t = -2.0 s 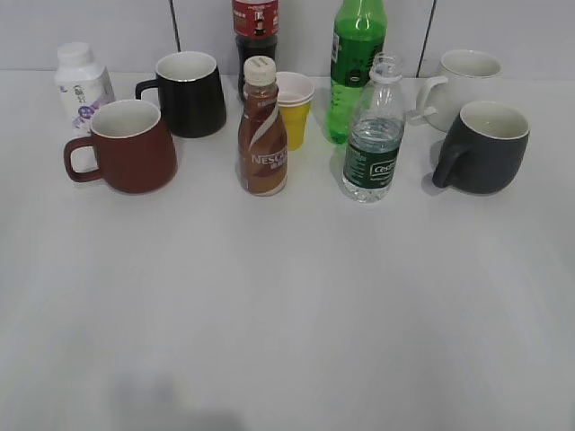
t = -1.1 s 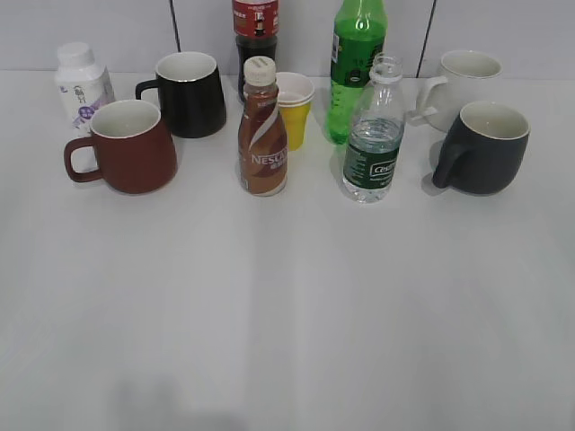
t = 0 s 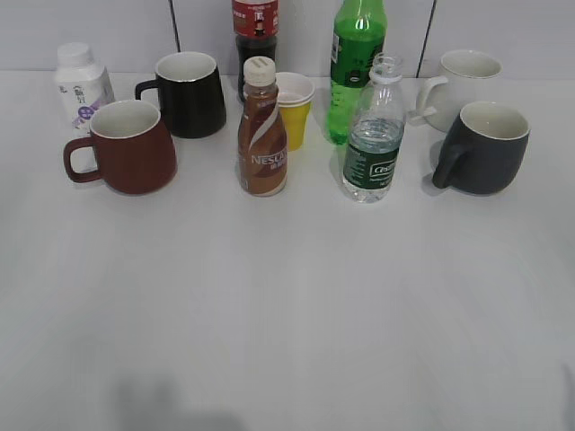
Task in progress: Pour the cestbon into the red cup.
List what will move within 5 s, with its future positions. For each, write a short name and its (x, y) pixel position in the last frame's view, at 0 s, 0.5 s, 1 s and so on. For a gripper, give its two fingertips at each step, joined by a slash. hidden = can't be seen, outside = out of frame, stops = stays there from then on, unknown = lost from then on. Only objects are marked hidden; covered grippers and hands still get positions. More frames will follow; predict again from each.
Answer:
red mug: (128, 146) (128, 146) (128, 146) (128, 146) (128, 146) (128, 146) (128, 146) (132, 151) (136, 155) (123, 150) (110, 165)
robot's left gripper: outside outside outside outside (16, 168)/(38, 168) (51, 166)/(74, 167) (66, 156)/(88, 157) (89, 141)/(101, 143) (100, 139)/(104, 140) (71, 123)/(76, 124) (66, 138)/(71, 139)
robot's right gripper: outside outside outside (497, 111)/(546, 95) (475, 112)/(521, 97) (475, 111)/(521, 97) (475, 111)/(521, 97) (475, 111)/(521, 97) (470, 114)/(516, 98) (409, 143)/(451, 125) (368, 158)/(403, 140)

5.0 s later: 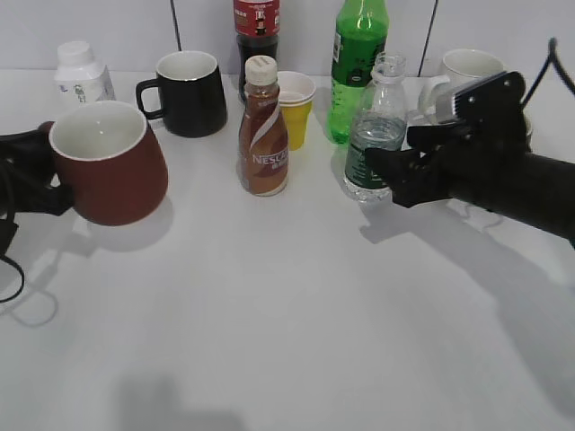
red mug: (108, 163) (141, 198) (186, 224) (185, 217) (186, 211) (189, 207) (210, 206) (268, 211) (298, 207) (301, 202) (312, 208)
clear Cestbon water bottle: (376, 134) (367, 123) (364, 121) (364, 125) (362, 127) (359, 128) (362, 123) (375, 102) (378, 87) (379, 97) (379, 105)
robot's left gripper: (62, 136)/(67, 137) (109, 157)/(113, 160) (160, 177)/(163, 180) (152, 173)/(156, 176) (150, 164)/(155, 166) (150, 163)/(154, 166) (173, 160)/(176, 163) (250, 174)/(253, 178) (269, 151)/(272, 155) (268, 146)/(272, 149) (286, 156)/(290, 160)
robot's right gripper: (370, 157)/(406, 139) (353, 146)/(382, 131) (349, 149)/(376, 134) (345, 158)/(379, 138) (341, 151)/(378, 132) (333, 146)/(359, 130) (330, 163)/(353, 140) (349, 138)/(363, 93) (357, 111)/(364, 61) (361, 118)/(359, 68) (363, 117)/(357, 69)

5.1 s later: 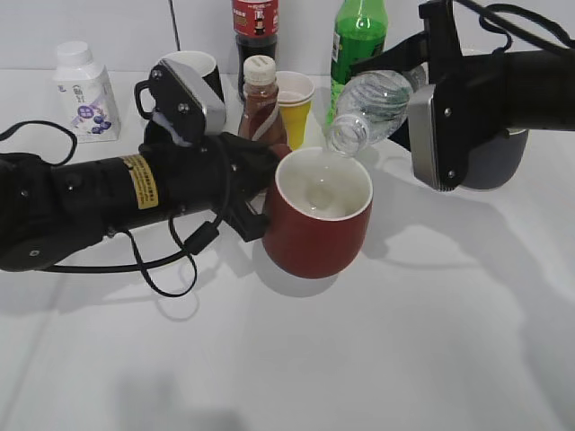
red mug: (315, 211) (317, 218) (318, 222) (318, 224) (318, 225) (317, 225) (317, 225) (288, 208) (233, 176) (177, 144) (151, 144)
clear Cestbon water bottle: (379, 106) (378, 104) (377, 94) (377, 88) (376, 87) (377, 86) (379, 85) (382, 73) (384, 50) (387, 28) (393, 39)
robot's left gripper: (286, 156)/(289, 160) (288, 164)/(292, 168) (290, 167)/(293, 170) (290, 167)/(293, 171) (290, 168)/(293, 172) (290, 169)/(293, 172) (289, 168)/(293, 172) (286, 155)/(289, 158) (258, 120)/(262, 123) (139, 108)/(144, 109) (96, 122)/(101, 122)
robot's right gripper: (364, 116)/(357, 68) (364, 105)/(356, 58) (367, 87)/(359, 40) (367, 83)/(359, 36) (366, 82)/(358, 35) (366, 81)/(358, 34) (366, 81)/(358, 34) (362, 101)/(362, 50) (342, 45)/(370, 5) outside (370, 23)/(403, 17)

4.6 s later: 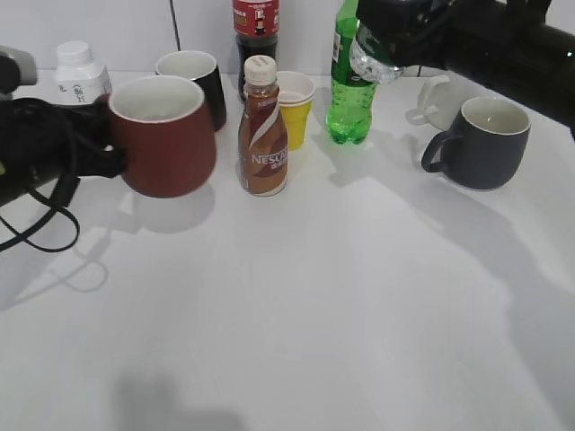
red mug: (162, 136) (147, 148) (158, 148) stops
clear Cestbon water bottle: (388, 22) (395, 46) (391, 69) (387, 86) (374, 115) (367, 121) (367, 121) (362, 125) (358, 128) stops
robot's left gripper: (113, 112)/(118, 113) (98, 133)/(103, 134) (116, 133)/(120, 133) (111, 133)/(126, 135) (91, 144)/(112, 147) (92, 127)/(113, 130) (47, 100)/(70, 101) outside outside outside outside
robot's right gripper: (365, 6)/outside (364, 45)/(397, 37) (356, 88)/(387, 77) (353, 103)/(382, 89) (343, 135)/(371, 122) (332, 139)/(368, 121) (345, 144)/(383, 127) (362, 156)/(402, 139) (370, 148)/(412, 141) (415, 125)/(461, 109) outside

